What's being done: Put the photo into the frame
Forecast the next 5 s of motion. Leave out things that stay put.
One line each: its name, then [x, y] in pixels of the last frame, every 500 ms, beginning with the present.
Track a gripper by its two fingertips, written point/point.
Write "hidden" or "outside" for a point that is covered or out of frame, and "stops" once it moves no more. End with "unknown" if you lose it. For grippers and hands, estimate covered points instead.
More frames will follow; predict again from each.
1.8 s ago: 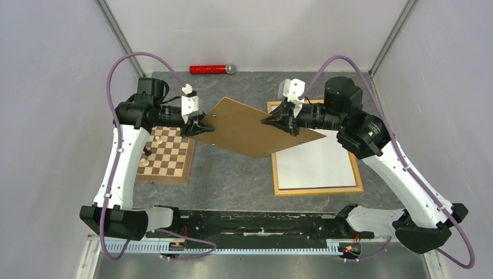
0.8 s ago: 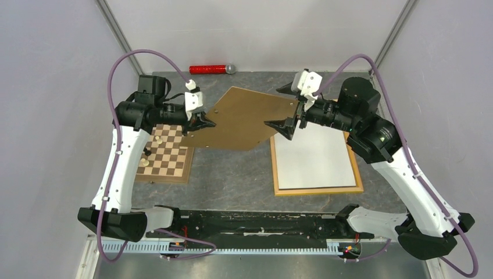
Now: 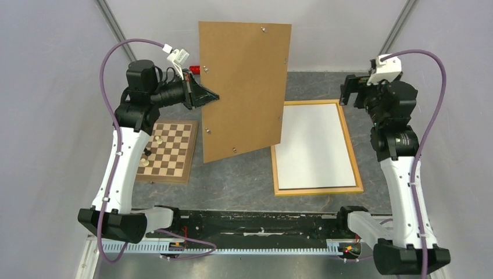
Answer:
brown backing board: [243, 89] [246, 102] [246, 108] [246, 108] [244, 109] [241, 109] [240, 110] [248, 114] [262, 119] [271, 124] [272, 125]
wooden picture frame: [313, 146] [313, 146] [313, 146] [313, 146] [302, 145] [290, 143] [276, 143] stops
robot's left gripper: [218, 96]/[218, 96] [223, 101]/[223, 101] [223, 105]/[223, 105] [223, 105]/[223, 105] [224, 105]/[224, 105] [220, 107]/[220, 107] [218, 105]/[218, 105] [224, 107]/[224, 107] [240, 112]/[240, 112] [249, 114]/[249, 114] [251, 114]/[251, 114]
robot's right gripper: [342, 84]/[371, 81] [348, 107]/[370, 111] [338, 132]/[357, 134] [334, 145]/[351, 146] [328, 145]/[343, 145] [312, 145]/[326, 143] [299, 149]/[313, 145] [312, 141]/[327, 138] [316, 140]/[332, 138] stops

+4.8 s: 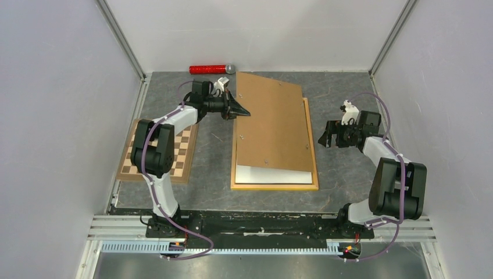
brown backing board: [272, 123] [273, 127] [273, 130] [274, 132] [275, 134] stops
robot's left gripper: [250, 114]/[250, 114] [251, 117]/[251, 117] [251, 120]/[251, 120] [252, 122]/[252, 122] [253, 123]/[253, 123] stops

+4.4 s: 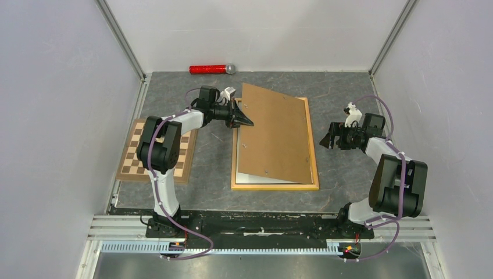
robot's left gripper: [253, 124]/[253, 124] [254, 125]/[254, 125] [253, 128]/[253, 128] [252, 132]/[253, 130] [246, 142]/[252, 135] [241, 138]/[251, 131] [241, 137]/[253, 132] [240, 136]/[253, 132] [240, 135]/[254, 134] [240, 135]/[252, 135] [244, 135]/[244, 135]
robot's right gripper: [320, 142]/[335, 142] [320, 143]/[335, 143] [318, 146]/[332, 145] [309, 148]/[323, 146] [307, 149]/[320, 146] [306, 148]/[320, 146] [306, 148]/[320, 146] [306, 148]/[320, 146] stops

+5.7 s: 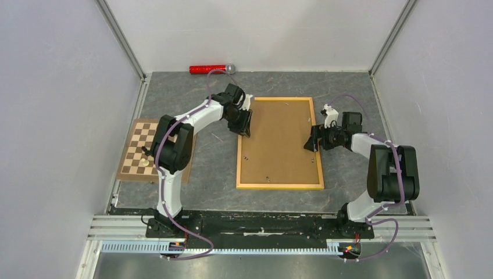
robot's left gripper: [245, 135]/[250, 136] [239, 120]/[253, 124] [235, 118]/[249, 123] [233, 122]/[247, 129] [230, 141]/[244, 150] [232, 148]/[248, 152] [234, 153]/[249, 156] [234, 152]/[248, 156] [235, 151]/[249, 155] [236, 153]/[248, 157] [237, 155]/[247, 159]
robot's right gripper: [304, 147]/[318, 143] [310, 141]/[326, 135] [306, 117]/[325, 109] [303, 118]/[321, 109] [306, 135]/[323, 125] [308, 139]/[326, 129] [309, 142]/[326, 132] [309, 143]/[327, 133] stops

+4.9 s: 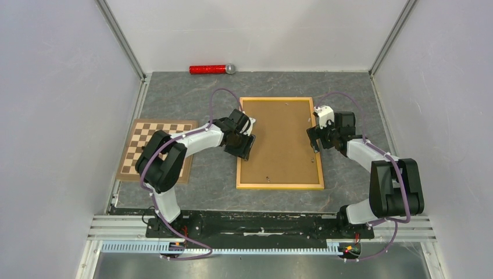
robot's right gripper: [311, 144]/[329, 135] [312, 144]/[329, 135] [312, 144]/[330, 135] [312, 144]/[330, 135] [313, 145]/[330, 136] [313, 146]/[329, 138] [311, 144]/[324, 138] [312, 142]/[316, 140] stops

